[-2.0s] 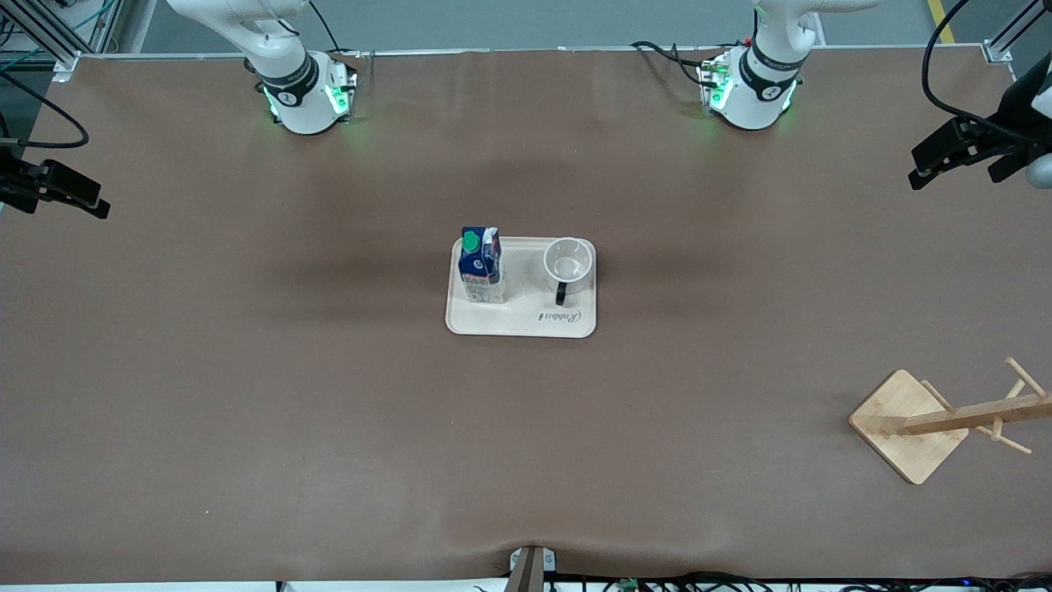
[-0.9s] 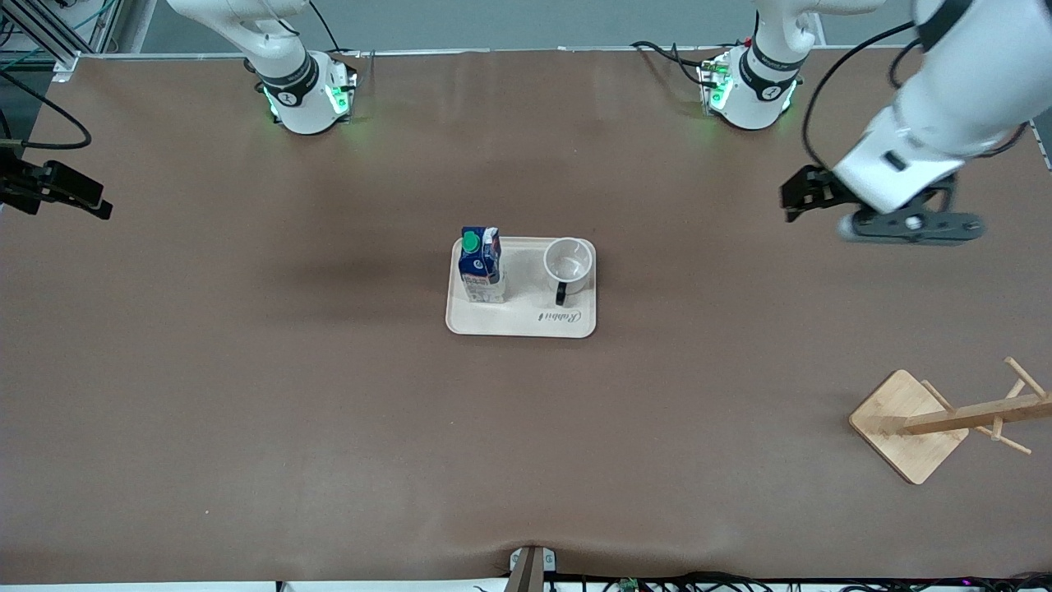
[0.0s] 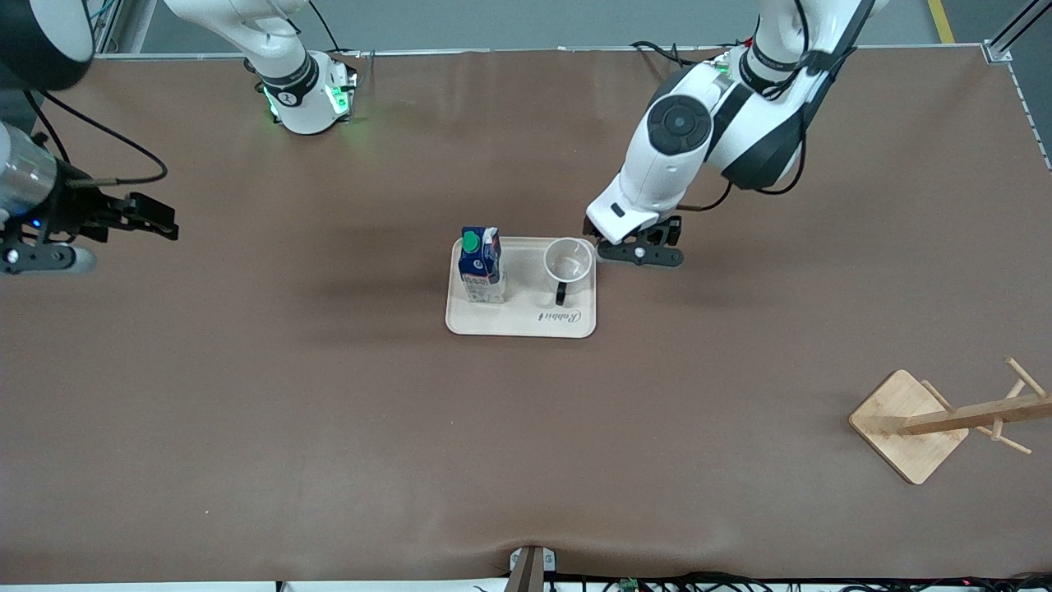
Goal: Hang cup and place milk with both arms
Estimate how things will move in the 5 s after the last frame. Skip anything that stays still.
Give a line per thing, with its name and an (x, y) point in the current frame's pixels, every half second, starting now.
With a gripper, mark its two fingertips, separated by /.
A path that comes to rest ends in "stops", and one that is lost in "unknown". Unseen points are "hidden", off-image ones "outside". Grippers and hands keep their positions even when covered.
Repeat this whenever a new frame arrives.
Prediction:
white smiley mug with black handle: (567, 266) (567, 266) (567, 266) (564, 264) (609, 265) (685, 269) (789, 268) (922, 260) (985, 270) (990, 301) (991, 321)
robot's left gripper: (600, 240)/(650, 246) (570, 260)/(613, 266) (571, 259)/(602, 264) (581, 265)/(583, 265) (583, 273)/(586, 273) (669, 265)/(672, 265) (828, 268)/(831, 269) (966, 262)/(970, 263) (1029, 279)/(1033, 280) (1023, 309)/(1027, 310) (1025, 328)/(1029, 329)
robot's right gripper: (107, 234)/(172, 232) (129, 248)/(192, 245) (187, 282)/(247, 274) (234, 277)/(290, 270) (319, 266)/(373, 265) (379, 260)/(432, 257) (431, 259)/(481, 256) (443, 257)/(492, 253) (451, 253)/(499, 250) (457, 251)/(503, 249) (474, 249)/(500, 248)

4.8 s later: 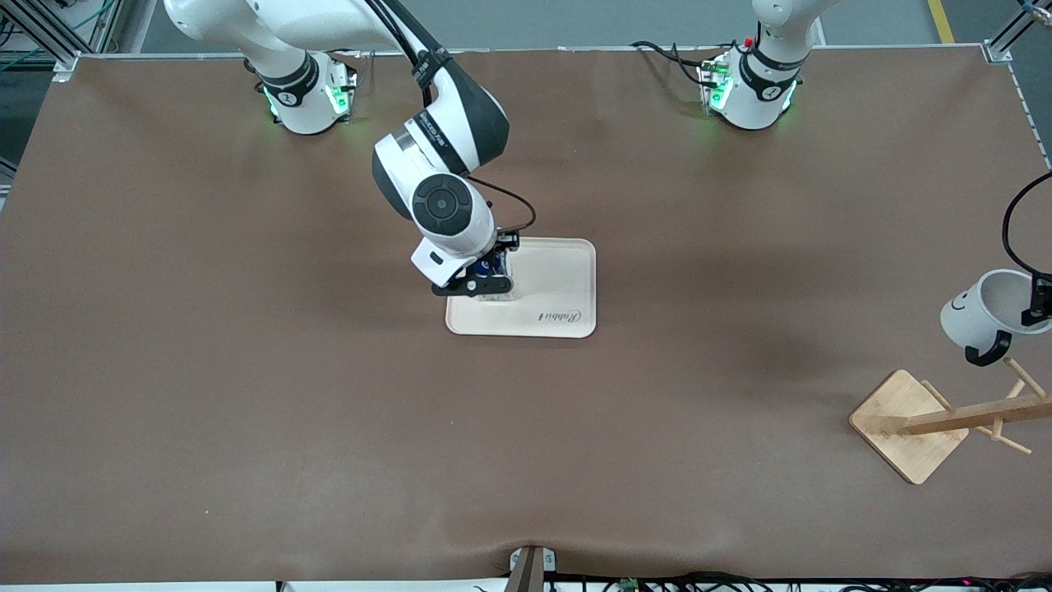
white smiley mug with black handle: (991, 314) (993, 329) (1007, 332) (1019, 338) (1009, 353) (998, 367) (984, 384) (981, 388) (984, 383) stops
blue and white milk carton: (482, 266) (468, 272) (382, 284) (290, 294) (254, 298) (227, 302) stops
robot's left gripper: (1026, 319)/(1030, 320) (1027, 336)/(1031, 337) (1035, 336)/(1039, 337) outside (1037, 352)/outside (1007, 324)/outside (951, 280)/(1015, 282) (928, 273)/(996, 273) (917, 264)/(987, 266) (919, 248)/(993, 250) (903, 216)/(980, 218)
robot's right gripper: (470, 249)/(498, 248) (454, 250)/(481, 249) (352, 264)/(382, 268) (259, 277)/(289, 280) (200, 288)/(228, 288) (186, 285)/(212, 283) (198, 285)/(223, 283) (196, 284)/(221, 282) (186, 281)/(230, 277) (186, 278)/(232, 274) (172, 275)/(221, 270)

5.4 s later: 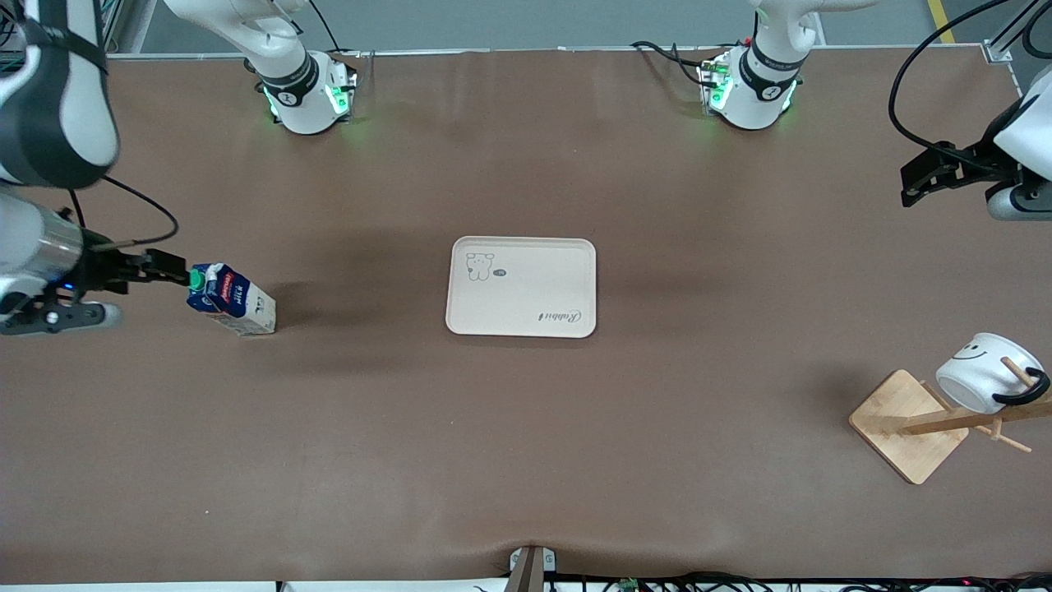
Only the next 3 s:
robot's left gripper: (907, 200)/(984, 200) (912, 186)/(989, 184) (904, 183)/(979, 183) (900, 183)/(974, 184) stops
robot's right gripper: (126, 287)/(184, 279) (18, 259)/(94, 251) (45, 220)/(114, 212) (70, 207)/(132, 204) (60, 210)/(126, 208) (51, 208)/(118, 206) (50, 205)/(118, 203)

